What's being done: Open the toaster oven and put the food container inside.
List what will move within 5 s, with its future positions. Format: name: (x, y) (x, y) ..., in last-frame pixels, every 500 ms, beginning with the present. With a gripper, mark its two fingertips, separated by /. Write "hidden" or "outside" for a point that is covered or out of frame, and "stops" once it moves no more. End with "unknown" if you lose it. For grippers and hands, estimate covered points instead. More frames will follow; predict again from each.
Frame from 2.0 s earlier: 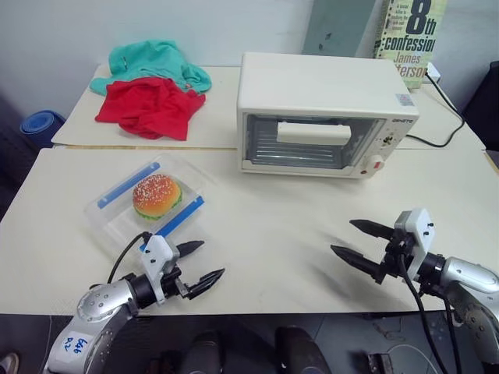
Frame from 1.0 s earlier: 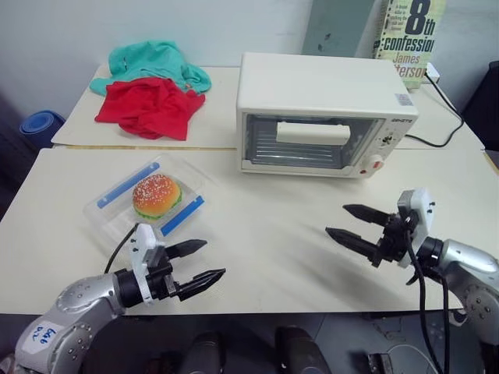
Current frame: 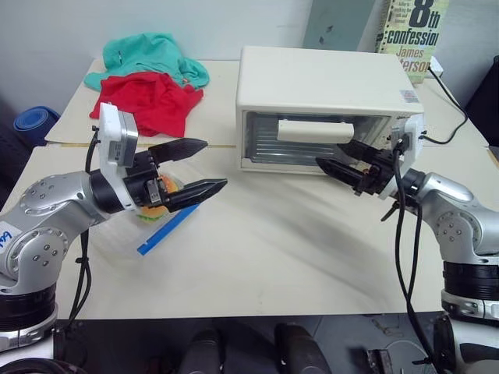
glass toaster oven door with white handle: (308, 141) (309, 156) (311, 166) (312, 162) (313, 144) (315, 141) (313, 151) (312, 161) (305, 183) (297, 197) (299, 196)
clear food container with blue clips: (146, 205) (147, 204) (150, 201) (154, 197) stops
sesame hamburger: (154, 197) (156, 197) (160, 194) (164, 191) stops
left gripper: (208, 143)/(228, 181) (226, 132)/(240, 156) (258, 131)/(261, 137) (266, 166)/(268, 170) (255, 167)/(261, 176) (234, 116)/(249, 140) (236, 106)/(242, 114) (273, 131)/(275, 135) (262, 171)/(264, 174) (265, 199)/(267, 202) (213, 161)/(231, 182)
right gripper: (335, 140)/(315, 159) (335, 165)/(312, 184) (344, 184)/(322, 205) (361, 195)/(342, 223) (368, 178)/(348, 207) (355, 139)/(328, 155) (338, 163)/(311, 179) (343, 173)/(317, 192) (373, 194)/(349, 220) (378, 185)/(356, 221) (345, 161)/(332, 199)

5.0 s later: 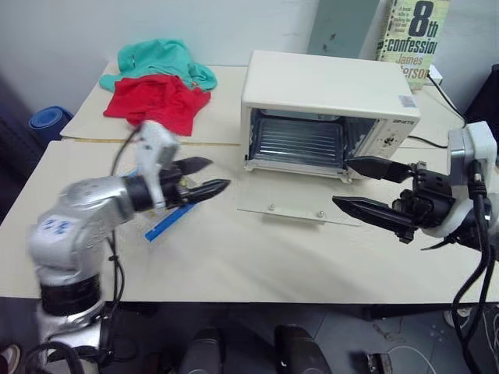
clear food container with blue clips: (153, 196) (156, 194) (159, 194) (173, 192) (196, 189) (193, 190) (191, 192) (193, 192) (199, 177) (242, 171) (288, 181)
sesame hamburger: (162, 189) (165, 188) (168, 188) (182, 189) (206, 192) (202, 192) (201, 191) (203, 190) (208, 175) (249, 172) (292, 183)
left gripper: (213, 161)/(231, 182) (126, 198)/(125, 206) (132, 204)/(132, 210) (140, 194)/(141, 198) (156, 169)/(156, 173) (156, 178)/(156, 182) (158, 183)/(158, 188) (155, 183)/(155, 188) (159, 171)/(159, 175) (199, 160)/(200, 164) (244, 159)/(244, 163)
right gripper: (345, 161)/(332, 199) (328, 154)/(324, 189) (330, 159)/(324, 194) (334, 166)/(326, 201) (343, 171)/(332, 205) (353, 169)/(337, 204) (358, 165)/(340, 200) (356, 166)/(338, 200) (356, 170)/(340, 204) (373, 169)/(354, 203) (389, 172)/(366, 204)

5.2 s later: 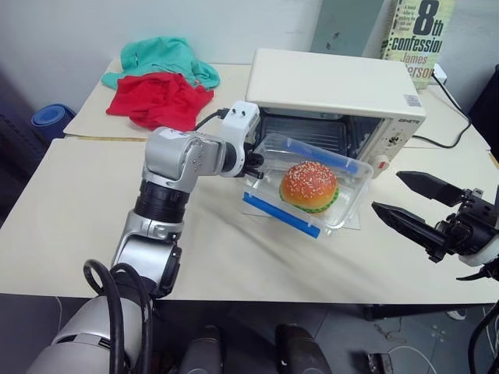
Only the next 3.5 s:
clear food container with blue clips: (306, 185) (303, 191) (304, 191) (307, 184) (308, 154) (307, 141) (305, 139) (302, 137)
sesame hamburger: (309, 187) (307, 192) (308, 192) (312, 186) (315, 151) (315, 134) (313, 132) (310, 131)
left gripper: (262, 158)/(262, 162) (268, 149)/(267, 156) (245, 165)/(249, 173) (269, 203)/(271, 207) (286, 174)/(288, 177) (272, 151)/(274, 155) (241, 141)/(250, 151) (208, 131)/(228, 153)
right gripper: (396, 174)/(371, 204) (388, 181)/(365, 207) (346, 214)/(337, 229) (330, 229)/(327, 232) (347, 182)/(344, 185) (349, 172)/(346, 175) (347, 186)/(344, 189) (344, 200)/(342, 203)

